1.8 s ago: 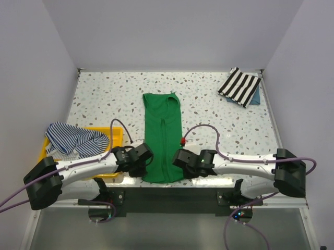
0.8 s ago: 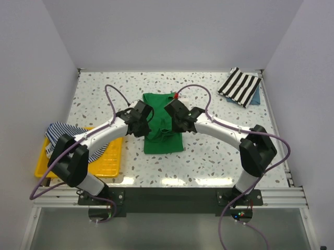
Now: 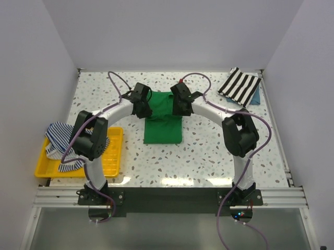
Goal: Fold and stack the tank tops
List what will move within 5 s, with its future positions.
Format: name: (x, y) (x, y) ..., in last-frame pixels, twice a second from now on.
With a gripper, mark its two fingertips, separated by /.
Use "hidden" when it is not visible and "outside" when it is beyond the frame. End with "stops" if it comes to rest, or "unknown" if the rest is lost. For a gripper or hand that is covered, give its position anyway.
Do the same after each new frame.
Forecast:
green tank top: (163, 118) (163, 118) (162, 117) (162, 124) (168, 136) (172, 141) stops
robot's left gripper: (147, 116)/(150, 115) (142, 114)/(147, 111) (152, 130)/(154, 129) (146, 125)/(147, 124) (138, 120)/(141, 118) (141, 125)/(141, 124) (148, 117)/(148, 117) (152, 113)/(152, 112) stops
robot's right gripper: (176, 114)/(183, 114) (171, 112)/(178, 112) (162, 115)/(167, 115) (158, 120)/(166, 119) (166, 140)/(176, 137) (163, 124)/(173, 123) (171, 114)/(176, 113) (177, 110)/(185, 109) (176, 113)/(183, 112) (183, 110)/(183, 110) (187, 110)/(187, 110)

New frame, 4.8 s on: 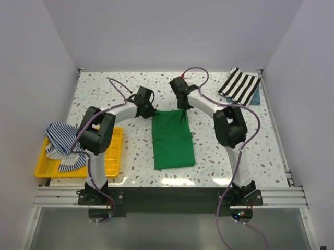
green tank top: (173, 140) (173, 139) (173, 139) (173, 139) (173, 139) (173, 135) (175, 129) (177, 124) stops
robot's left gripper: (153, 114)/(154, 114) (152, 112)/(153, 112) (152, 111)/(152, 111) (152, 111)/(152, 111) (152, 112)/(152, 111) (152, 109)/(152, 109) (151, 99)/(156, 95) (151, 117)/(158, 113) (152, 144)/(161, 141) (153, 151)/(161, 148) (154, 150)/(161, 146)
robot's right gripper: (186, 108)/(186, 108) (183, 109)/(189, 110) (184, 110)/(190, 111) (181, 106)/(186, 107) (177, 108)/(179, 109) (178, 108)/(179, 109) (183, 101)/(185, 102) (178, 90)/(188, 95) (191, 109)/(201, 113) (193, 145)/(202, 148) (190, 146)/(196, 149)

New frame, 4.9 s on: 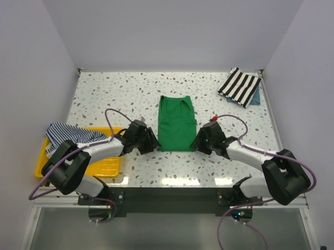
green tank top: (177, 124) (177, 126) (176, 129) (172, 141) (170, 128) (170, 121) (170, 115) (173, 112) (182, 115) (184, 120) (181, 120)
robot's left gripper: (153, 150)/(161, 146) (159, 149)/(163, 147) (160, 152)/(160, 152) (152, 163)/(152, 163) (153, 127)/(153, 127) (152, 94)/(159, 90) (151, 91)/(155, 88) (152, 112)/(154, 111) (164, 123)/(166, 123) (167, 124)/(170, 123) (162, 120)/(163, 120)
robot's right gripper: (191, 146)/(198, 149) (191, 147)/(194, 148) (192, 153)/(192, 153) (189, 164)/(189, 165) (185, 132)/(185, 132) (185, 100)/(196, 104) (176, 101)/(185, 103) (183, 108)/(190, 111) (178, 99)/(188, 101) (194, 92)/(208, 96) (193, 120)/(205, 126)

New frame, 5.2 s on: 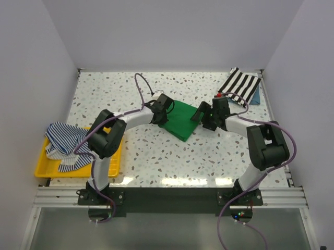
green tank top: (181, 120) (180, 119) (187, 113) (201, 99) (211, 91) (221, 88) (234, 90) (240, 93) stops
robot's left gripper: (161, 121)/(162, 121) (162, 122)/(163, 121) (160, 123)/(167, 122) (157, 113)/(165, 112) (157, 117)/(164, 117) (157, 118)/(164, 118) (157, 121)/(165, 121) (158, 122)/(165, 122) (159, 122)/(166, 122) (127, 123)/(137, 118) (92, 151)/(100, 143)
robot's right gripper: (191, 119)/(203, 126) (190, 113)/(197, 118) (199, 112)/(199, 112) (213, 85)/(213, 85) (220, 75)/(220, 75) (229, 72)/(229, 72) (254, 82)/(254, 82) (252, 84)/(265, 88) (248, 88)/(261, 94) (186, 117)/(200, 118) (170, 127)/(183, 126)

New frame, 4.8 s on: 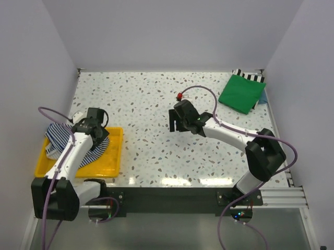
blue and white striped tank top: (74, 145) (74, 144) (82, 128) (152, 87) (176, 124) (176, 124) (176, 124) (176, 124) (177, 124) (172, 112) (170, 63)
robot's left gripper: (94, 146)/(102, 137) (95, 146)/(99, 142) (85, 109)/(85, 109) (154, 97)/(156, 96) (146, 127)/(156, 126) (165, 96)/(173, 95) (167, 101)/(174, 101) (168, 100)/(172, 100) (172, 100)/(172, 100) (165, 90)/(165, 90) (132, 23)/(132, 23)
robot's right gripper: (171, 127)/(185, 126) (170, 128)/(184, 126) (169, 125)/(181, 124) (200, 108)/(215, 110) (200, 117)/(215, 119) (206, 101)/(219, 104) (208, 101)/(220, 105) (206, 100)/(217, 101) (208, 102)/(213, 102) (211, 101)/(211, 101) (228, 40)/(228, 40)

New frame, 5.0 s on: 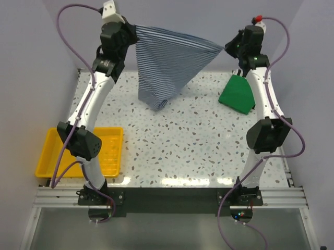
blue and white striped tank top: (170, 63) (179, 69) (165, 123) (164, 125) (164, 126) (166, 118) (169, 115) (177, 104) (169, 72) (169, 90) (173, 117)
robot's left gripper: (135, 26)/(135, 26) (126, 51)/(126, 51) (135, 133)/(135, 133) (135, 142)/(135, 142) (133, 141)/(133, 141) (126, 123)/(126, 123) (97, 79)/(97, 79) (130, 49)/(130, 49) (125, 28)/(125, 28) (136, 107)/(136, 107) (141, 149)/(148, 148)
robot's right gripper: (227, 45)/(227, 45) (226, 63)/(226, 63) (220, 130)/(225, 135) (201, 152)/(208, 154) (196, 161)/(198, 162) (206, 127)/(206, 127) (232, 75)/(232, 75) (215, 45)/(215, 45) (220, 31)/(220, 31) (214, 123)/(214, 123) (221, 138)/(227, 140)

